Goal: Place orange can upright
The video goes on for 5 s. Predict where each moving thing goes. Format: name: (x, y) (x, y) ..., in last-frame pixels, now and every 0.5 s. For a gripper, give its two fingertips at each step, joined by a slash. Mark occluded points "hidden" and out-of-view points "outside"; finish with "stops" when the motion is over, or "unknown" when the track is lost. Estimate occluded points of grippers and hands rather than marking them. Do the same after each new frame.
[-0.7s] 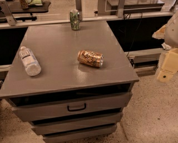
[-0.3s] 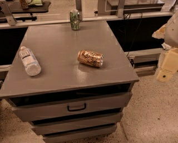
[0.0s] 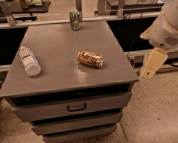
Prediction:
orange can: (91, 59) (91, 59) (91, 59) (91, 59) (91, 59) (90, 57) (89, 55) (87, 49) (85, 42) (86, 42) (90, 46)
robot gripper: (143, 80)/(140, 36) (118, 74)/(119, 38) (101, 70)/(104, 39) (91, 68)/(94, 40) (85, 67)/(89, 42) (83, 65)/(86, 46) (81, 63)/(84, 50) (78, 55)/(81, 43) (76, 46)/(78, 35) (78, 45)/(79, 34) (83, 48)/(84, 37)

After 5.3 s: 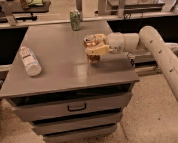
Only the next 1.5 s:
orange can: (92, 49) (93, 52) (95, 55) (95, 56)
robot gripper: (86, 51)/(86, 40) (90, 57)/(87, 41) (94, 64)/(88, 41) (97, 68)/(88, 42)

